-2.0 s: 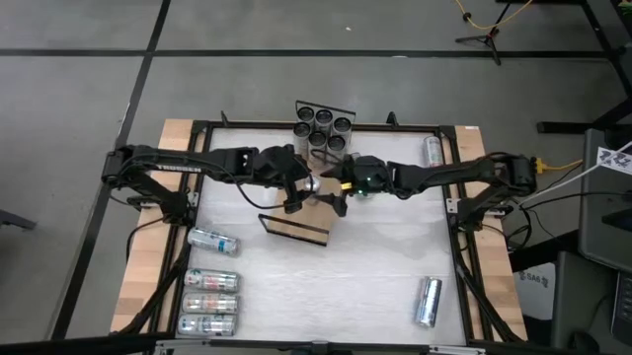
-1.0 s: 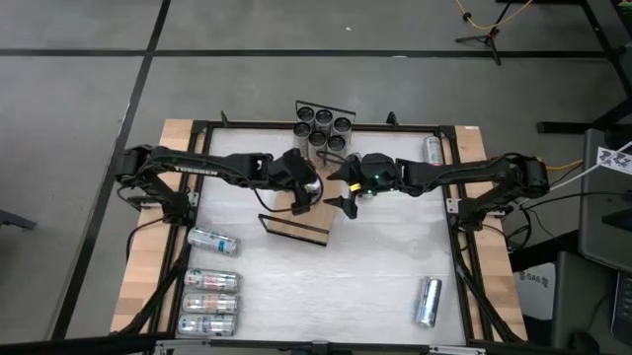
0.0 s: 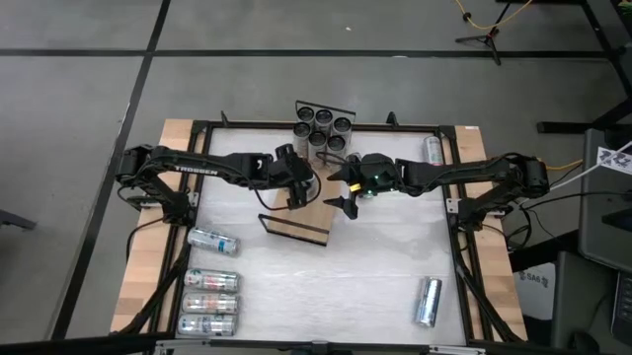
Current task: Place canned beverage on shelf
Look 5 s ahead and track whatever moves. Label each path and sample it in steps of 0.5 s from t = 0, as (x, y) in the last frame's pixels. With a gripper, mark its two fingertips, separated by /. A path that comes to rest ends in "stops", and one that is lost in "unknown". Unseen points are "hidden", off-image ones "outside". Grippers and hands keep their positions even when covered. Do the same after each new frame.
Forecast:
robot's right gripper: (324, 201)/(328, 180) (332, 199)/(337, 178) (371, 167)/(386, 154) (412, 146)/(435, 141) (413, 149)/(435, 145) (417, 152)/(438, 148) (421, 155)/(439, 151) (420, 154)/(437, 150) (423, 146)/(440, 142) (427, 140)/(445, 135) (423, 143)/(438, 133)

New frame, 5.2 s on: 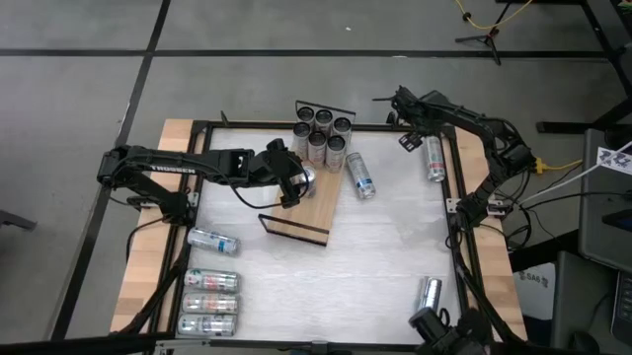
silver can with red label: (433, 159) (433, 159) (434, 159) (433, 159) (422, 158) (405, 160) (391, 161) stops
robot's right gripper: (421, 140)/(434, 129) (432, 144)/(441, 130) (437, 148)/(444, 133) (437, 149)/(444, 134) (419, 143)/(428, 130) (387, 151)/(401, 144) (381, 158)/(395, 150) (382, 158)/(396, 150) (380, 159)/(398, 149) (384, 165)/(401, 155) (385, 163)/(396, 156)

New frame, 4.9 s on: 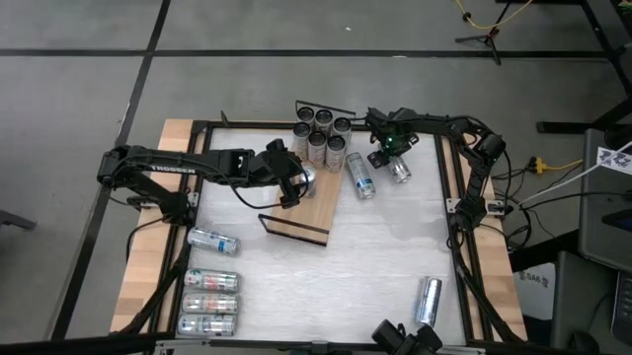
silver can with red label: (395, 162) (395, 158) (383, 170) (367, 209) (364, 230) (359, 241) (354, 245) (353, 245) (349, 246) (345, 246) (340, 246)
robot's left gripper: (302, 162)/(308, 182) (302, 162)/(308, 182) (304, 161)/(310, 182) (320, 175)/(322, 196) (334, 178)/(336, 201) (334, 181)/(336, 208) (347, 199)/(347, 226) (342, 207)/(344, 236) (343, 211)/(344, 240) (339, 214)/(342, 241) (339, 216)/(341, 244)
robot's right gripper: (386, 163)/(397, 156) (389, 157)/(401, 150) (370, 166)/(378, 156) (361, 219)/(358, 201) (359, 241)/(355, 224) (352, 253)/(346, 236) (349, 255)/(343, 238) (349, 255)/(343, 239) (341, 255)/(335, 240) (341, 258)/(335, 241) (334, 256)/(327, 239)

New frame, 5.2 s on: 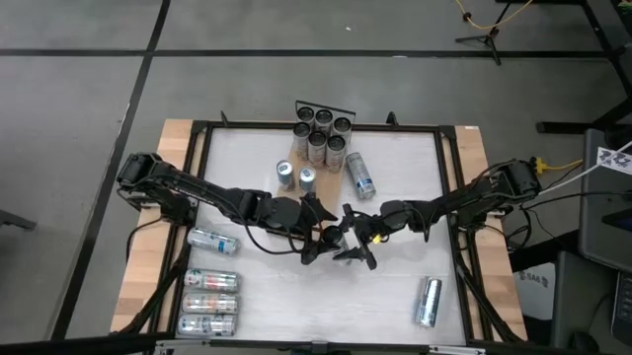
silver can with red label: (339, 246) (341, 252) (341, 254) (340, 256) (341, 256) (343, 256) (344, 216) (333, 173) (327, 162) stops
robot's left gripper: (338, 220)/(340, 247) (332, 230)/(334, 255) (330, 232)/(332, 257) (329, 237)/(329, 261) (330, 241)/(330, 257) (331, 240)/(331, 256) (336, 204)/(336, 221) (324, 154)/(326, 169) (321, 147)/(323, 162) (324, 154)/(326, 168) (324, 154)/(326, 168)
robot's right gripper: (332, 255)/(325, 239) (331, 261)/(326, 246) (330, 265)/(325, 249) (330, 266)/(324, 250) (330, 266)/(324, 250) (336, 268)/(329, 247) (359, 233)/(354, 209) (360, 217)/(362, 192) (355, 206)/(361, 183) (348, 196)/(355, 175) (340, 197)/(346, 176)

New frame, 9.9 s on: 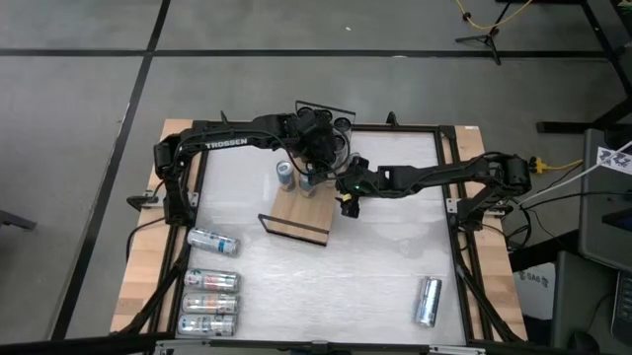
robot's left gripper: (328, 154)/(331, 170) (328, 154)/(331, 170) (328, 151)/(332, 172) (323, 147)/(328, 168) (283, 167)/(289, 187) (244, 215)/(248, 240) (210, 247)/(213, 272) (195, 259)/(195, 284) (199, 263)/(199, 287) (198, 265)/(195, 289) (203, 260)/(200, 284)
robot's right gripper: (336, 198)/(341, 177) (336, 198)/(341, 177) (336, 198)/(341, 177) (342, 199)/(347, 178) (348, 196)/(353, 174) (349, 199)/(353, 177) (348, 208)/(351, 185) stops

